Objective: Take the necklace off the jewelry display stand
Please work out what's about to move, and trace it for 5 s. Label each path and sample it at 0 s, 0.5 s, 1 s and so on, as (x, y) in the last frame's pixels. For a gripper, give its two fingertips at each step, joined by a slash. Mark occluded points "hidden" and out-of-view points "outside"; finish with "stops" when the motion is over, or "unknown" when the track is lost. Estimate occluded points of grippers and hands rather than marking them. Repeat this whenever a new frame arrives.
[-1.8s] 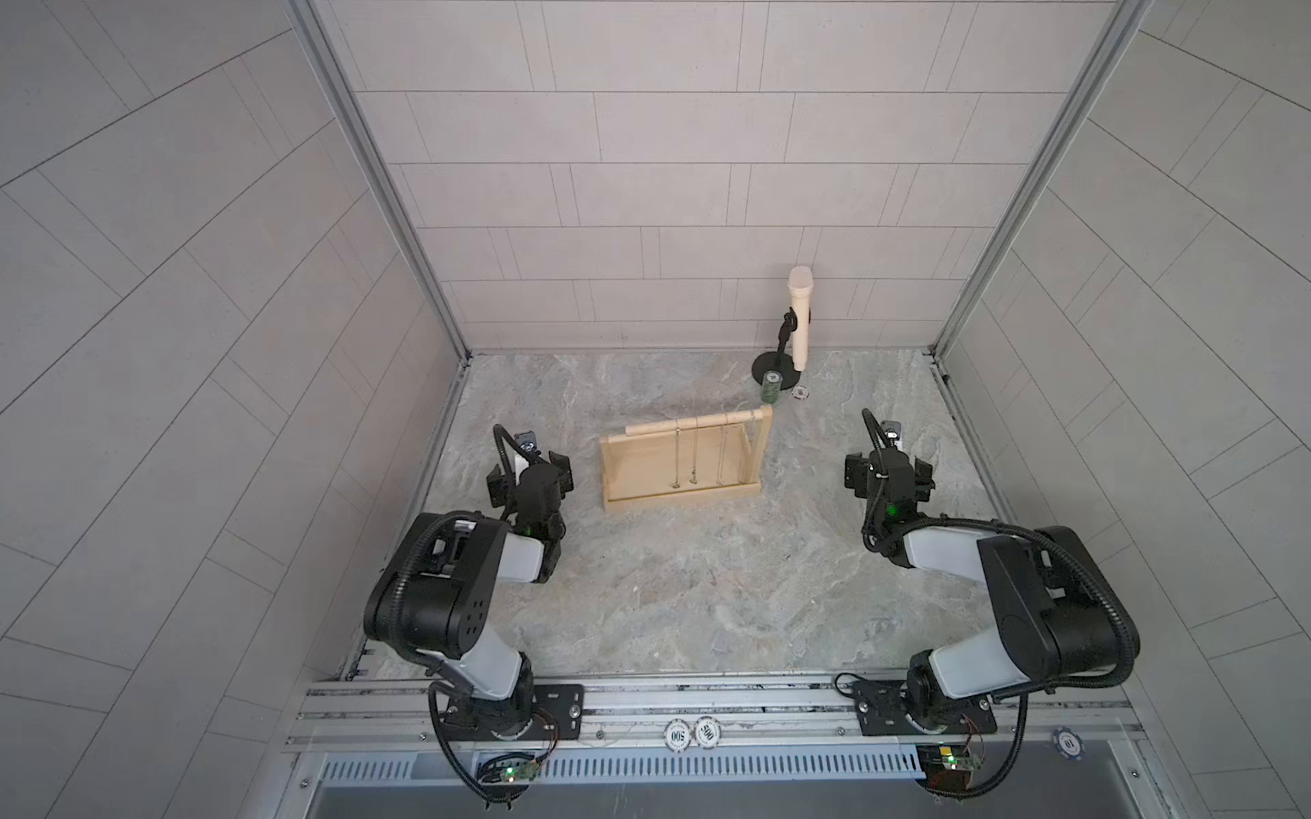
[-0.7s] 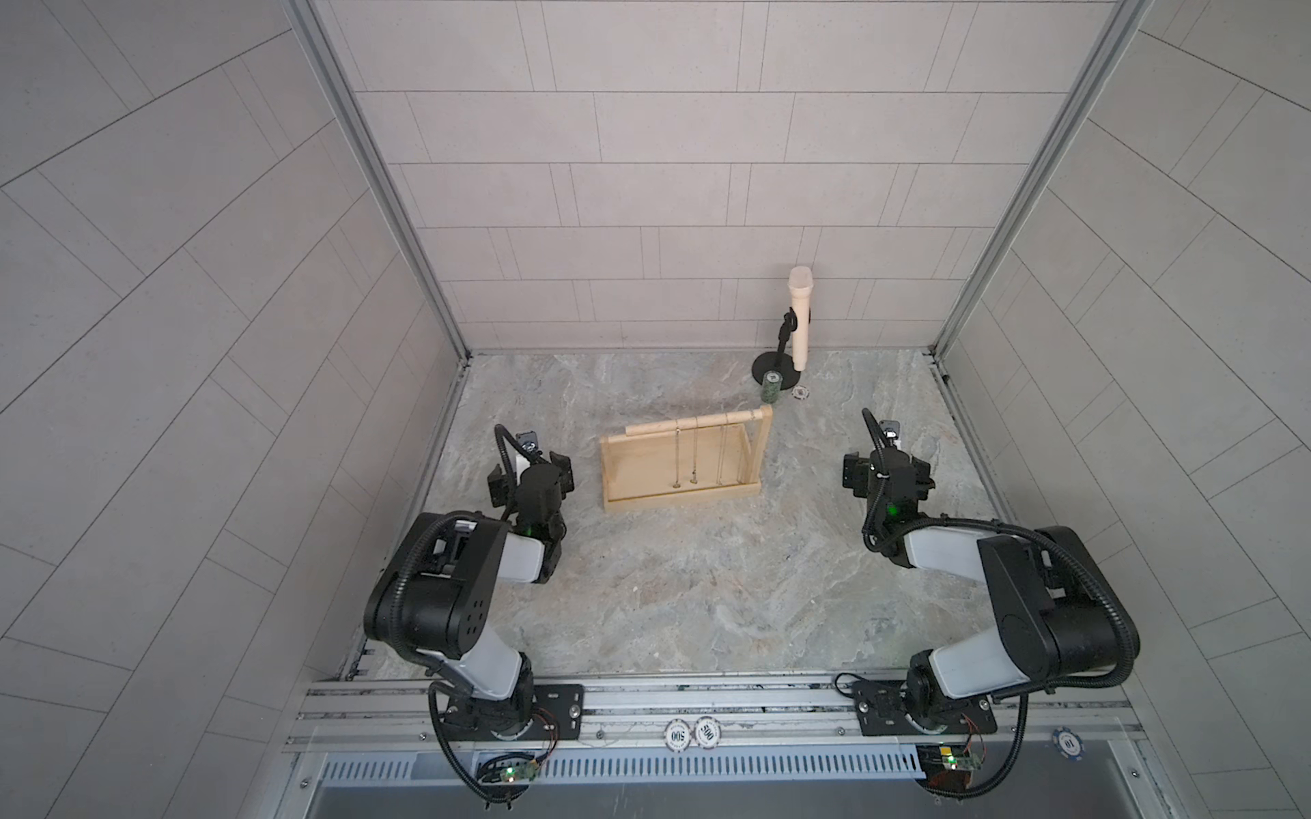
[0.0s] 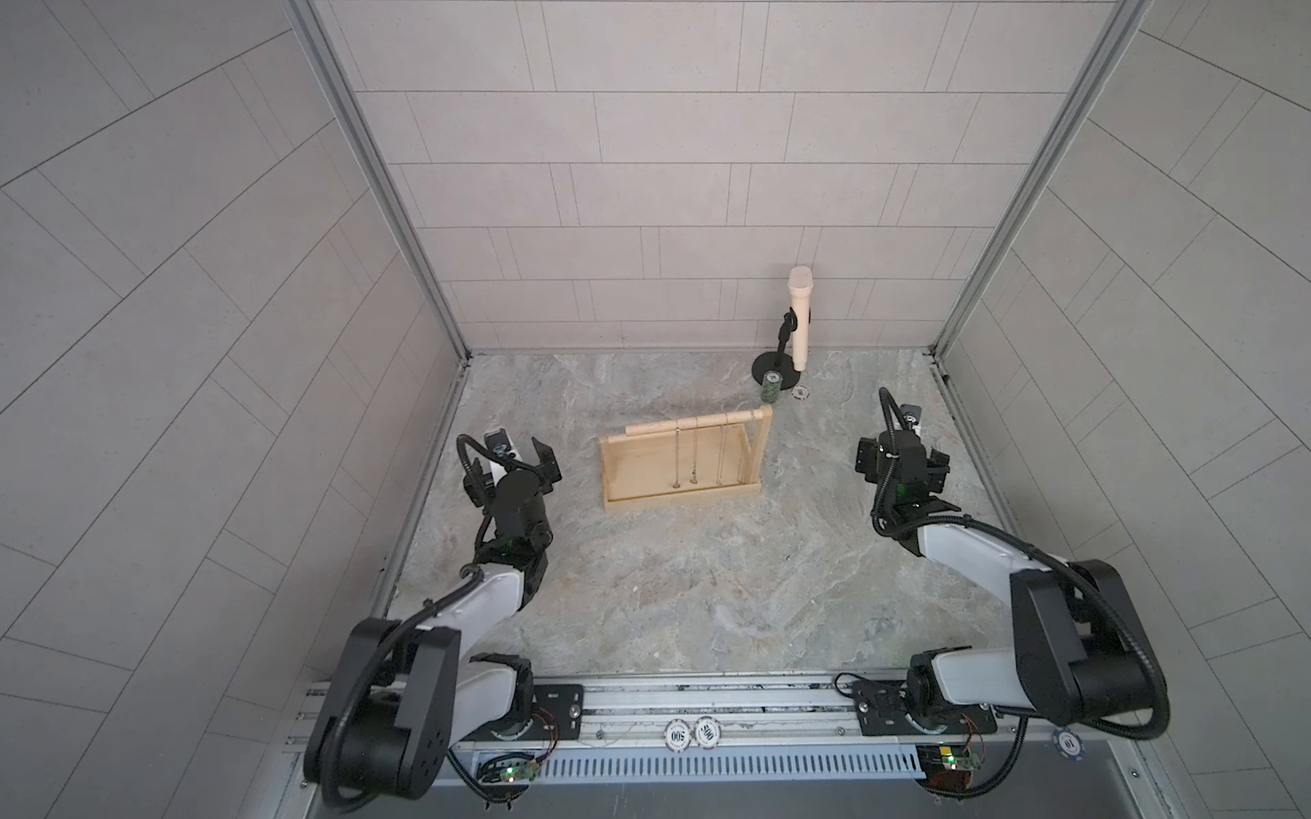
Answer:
wooden jewelry display stand: (684, 457) (684, 457) (684, 457) (684, 457) (684, 457) (688, 456) (707, 454) (739, 452) (768, 451) stops
thin chain necklace: (694, 452) (694, 452) (694, 452) (694, 452) (694, 452) (697, 452) (712, 452) (749, 451) (783, 450) stops
left gripper: (479, 459)/(537, 438) (498, 455)/(545, 434) (523, 455)/(563, 446) (548, 455)/(580, 458) (564, 453)/(592, 461) (579, 446)/(600, 460) (620, 428)/(624, 467) (654, 413)/(667, 438) (685, 399)/(705, 412) (658, 394)/(674, 415) (606, 435)/(622, 465)
right gripper: (866, 444)/(930, 455) (879, 448)/(942, 463) (834, 466)/(895, 470) (790, 484)/(848, 477) (761, 494)/(819, 483) (755, 497)/(815, 486) (765, 502)/(824, 490) (782, 502)/(843, 491) (798, 503)/(860, 492) (787, 518)/(847, 504) (728, 543)/(779, 515)

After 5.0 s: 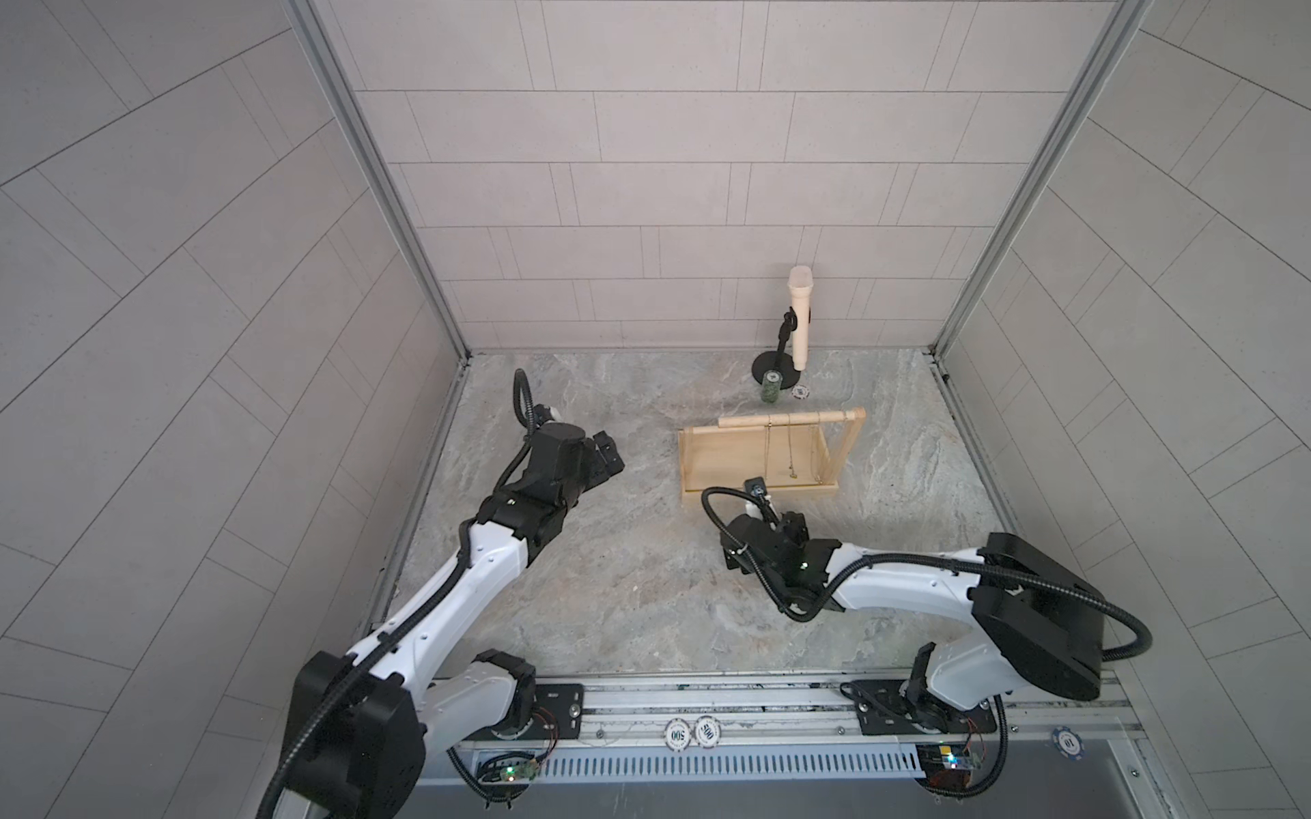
wooden jewelry display stand: (766, 452) (770, 452) (773, 451) (784, 448) (823, 439) (845, 435) stops
thin chain necklace: (791, 450) (791, 450) (792, 449) (800, 446) (839, 437) (860, 433) (863, 432) (862, 432) hidden hidden hidden
left gripper: (606, 434)/(623, 465) (595, 443)/(614, 467) (584, 452)/(605, 469) (580, 459)/(604, 472) (617, 451)/(640, 467) (662, 445)/(682, 462) (685, 443)/(703, 459) (703, 440)/(720, 454) (728, 434)/(746, 448) stops
right gripper: (729, 545)/(780, 516) (704, 526)/(755, 501) (678, 508)/(729, 487) (666, 487)/(716, 470) (709, 465)/(753, 451) (735, 470)/(778, 446) (761, 471)/(809, 448) (801, 459)/(847, 446) (837, 446)/(873, 436) (833, 434)/(865, 426) (830, 422)/(856, 416)

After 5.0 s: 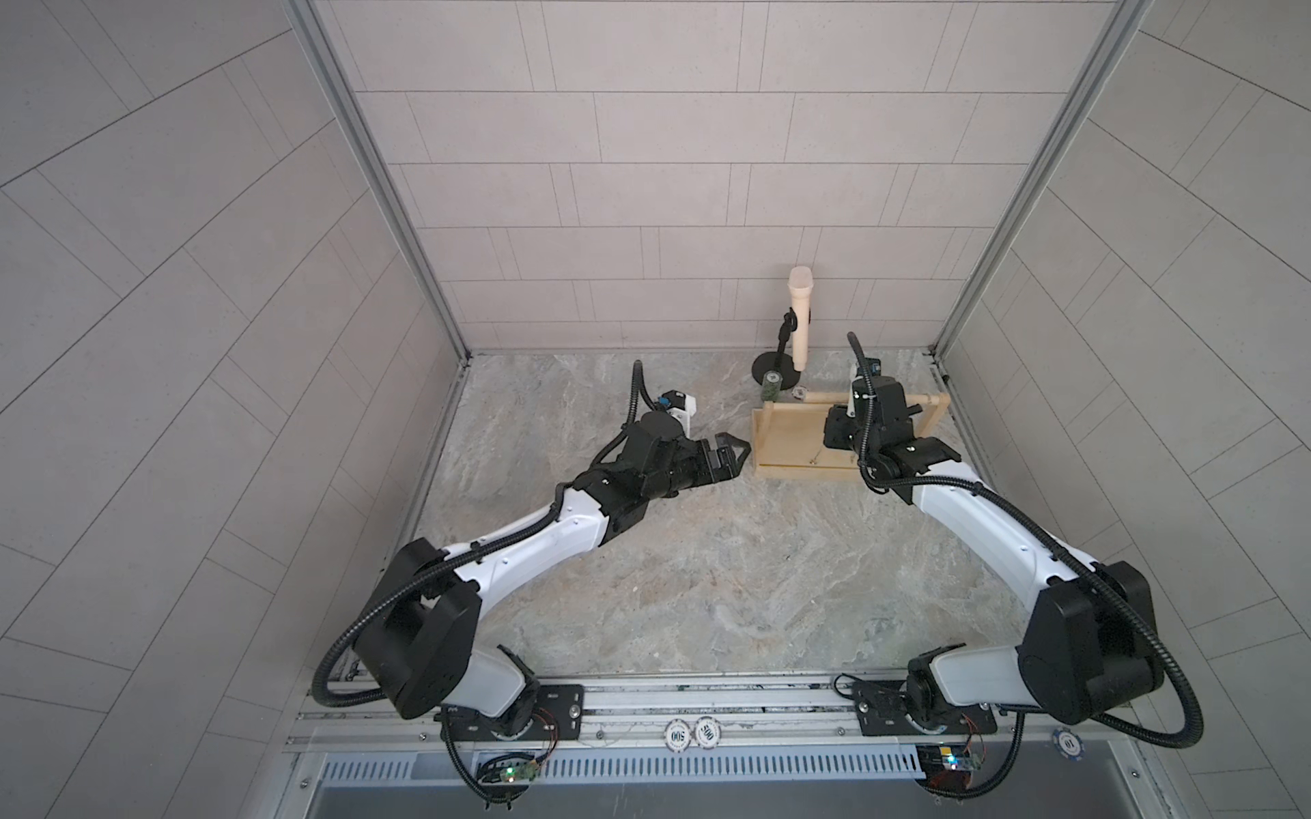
thin chain necklace: hidden hidden hidden (843, 431) (836, 437) (831, 440) (824, 439) (807, 438) (779, 437) (757, 434) (741, 430)
left gripper: (731, 434)/(750, 448) (730, 436)/(748, 450) (728, 437)/(747, 451) (727, 438)/(745, 452) (726, 438)/(744, 452) (727, 440)/(746, 455) (729, 442)/(748, 457) (725, 440)/(744, 454) (711, 438)/(729, 451) (703, 444)/(717, 455) (713, 450)/(721, 456)
right gripper: (830, 422)/(856, 416) (833, 420)/(853, 415) (837, 417)/(850, 414) (839, 417)/(847, 415) (830, 426)/(837, 424) (824, 432)/(831, 430) (817, 429)/(823, 427) (799, 425)/(805, 423) (771, 420)/(777, 418) (750, 407)/(755, 405) (738, 393)/(743, 390)

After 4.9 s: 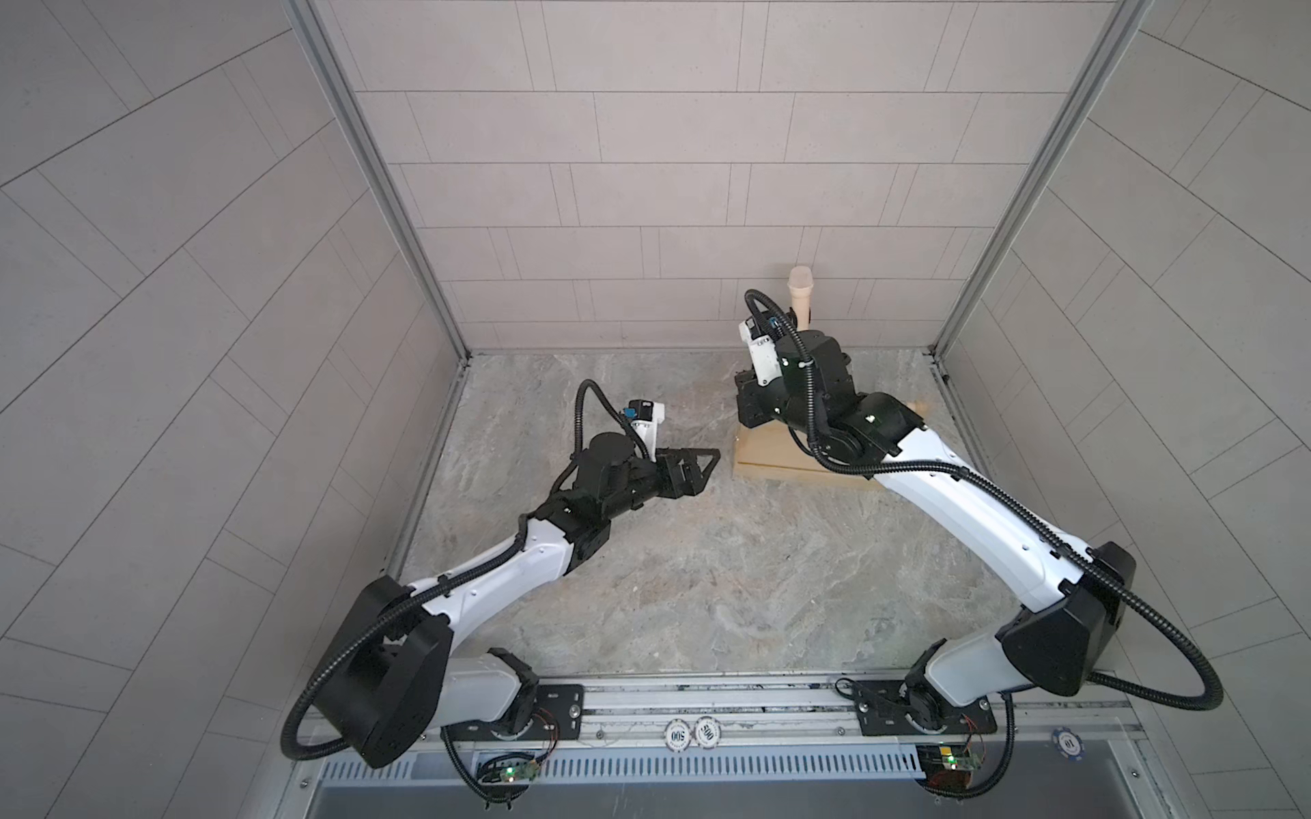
thin chain necklace: (742, 430) (734, 430) (727, 430) (723, 430) (721, 430) (721, 430) (720, 431) (713, 438) (689, 451) (661, 461) (643, 467)
left gripper: (713, 450)/(721, 457) (715, 445)/(722, 452) (718, 440)/(723, 448) (719, 436)/(723, 443) (719, 434)/(723, 438) (717, 434)/(721, 438) (714, 437)/(717, 441) (707, 445)/(709, 449) (691, 466)/(693, 470) (668, 484)/(669, 488) (649, 491)/(649, 496)
right gripper: (740, 393)/(744, 391) (732, 389)/(736, 387) (724, 384)/(728, 382) (719, 382)/(723, 380) (717, 381)/(721, 379) (717, 381)/(721, 379) (717, 382)/(721, 380) (713, 388)/(717, 386) (682, 404)/(686, 402) (652, 421)/(656, 419) (635, 430)/(639, 428)

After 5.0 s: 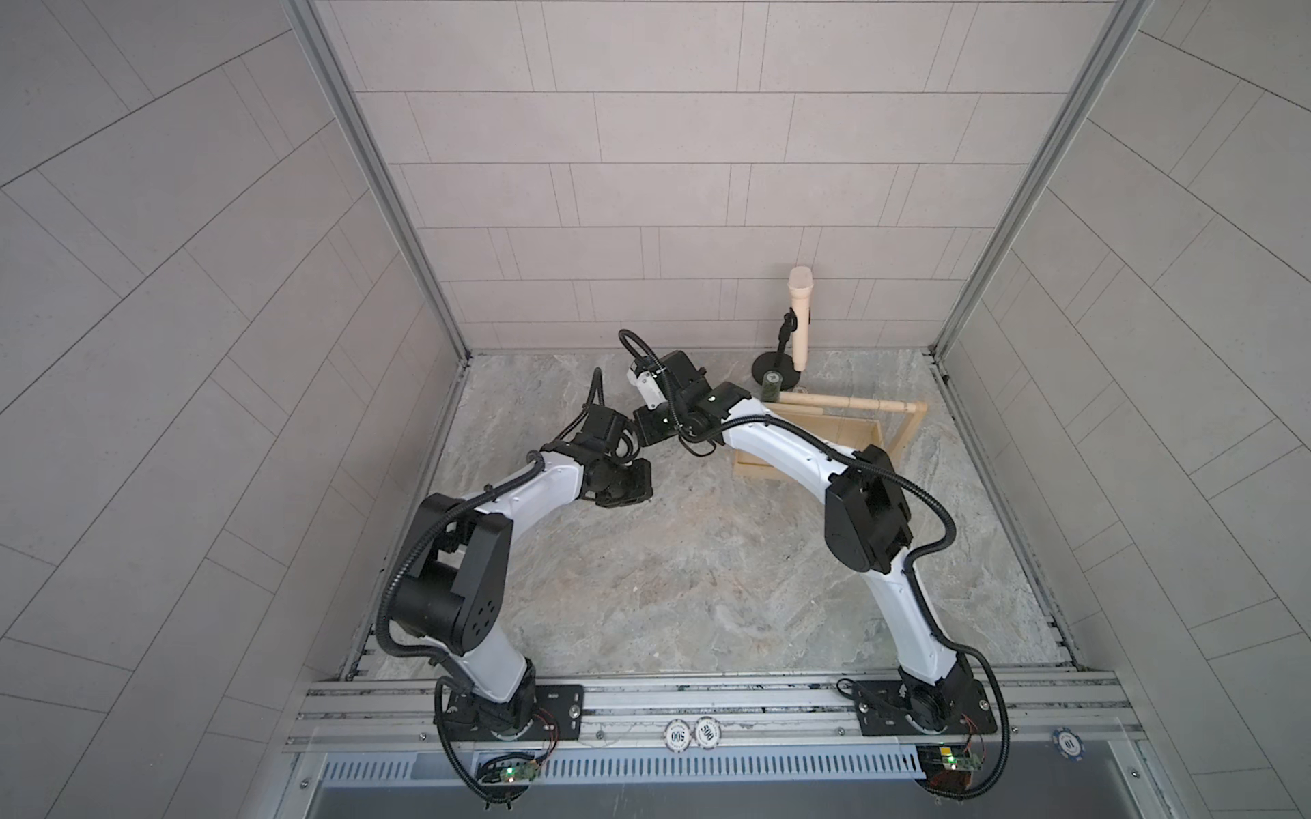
left gripper: (649, 491)/(649, 495) (640, 492)/(639, 497) (631, 493)/(629, 499) (626, 498)/(624, 503) (624, 500)/(622, 504) (623, 499)/(620, 504) (622, 491)/(617, 500) (620, 469)/(613, 482) (628, 459)/(617, 474) (632, 459)/(618, 477) (633, 464)/(617, 485)

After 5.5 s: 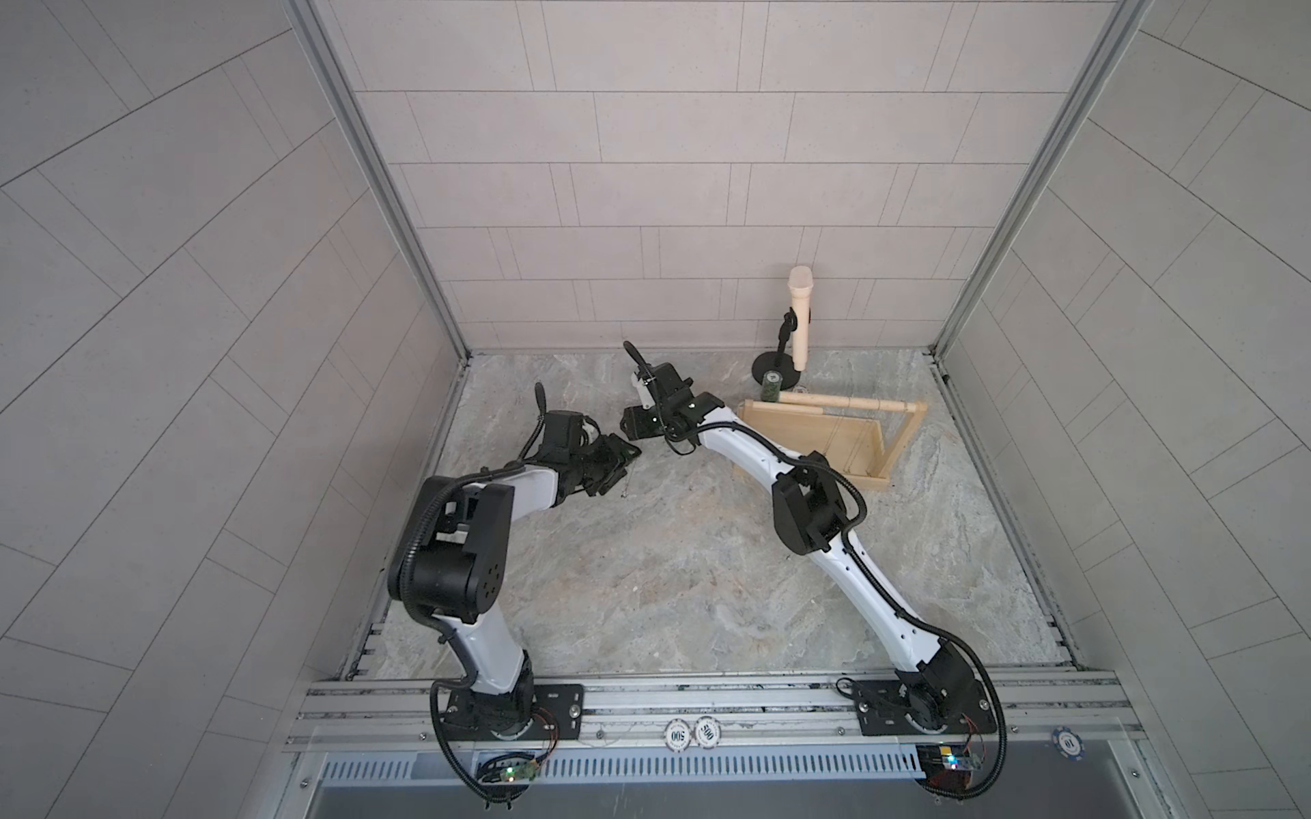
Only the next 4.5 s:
left gripper: (639, 448)/(623, 475) (644, 455)/(628, 479) (641, 461)/(625, 484) (641, 463)/(625, 485) (641, 463)/(625, 486) (641, 469)/(624, 492) (641, 475)/(623, 497) (638, 484)/(620, 508) (635, 495)/(617, 519) (625, 471)/(627, 490)
right gripper: (625, 434)/(629, 416) (620, 432)/(624, 413) (618, 432)/(622, 412) (617, 432)/(620, 411) (617, 432)/(619, 409) (617, 429)/(620, 405) (617, 426)/(621, 402) (617, 423)/(621, 399) (617, 416)/(623, 392) (627, 402)/(634, 377)

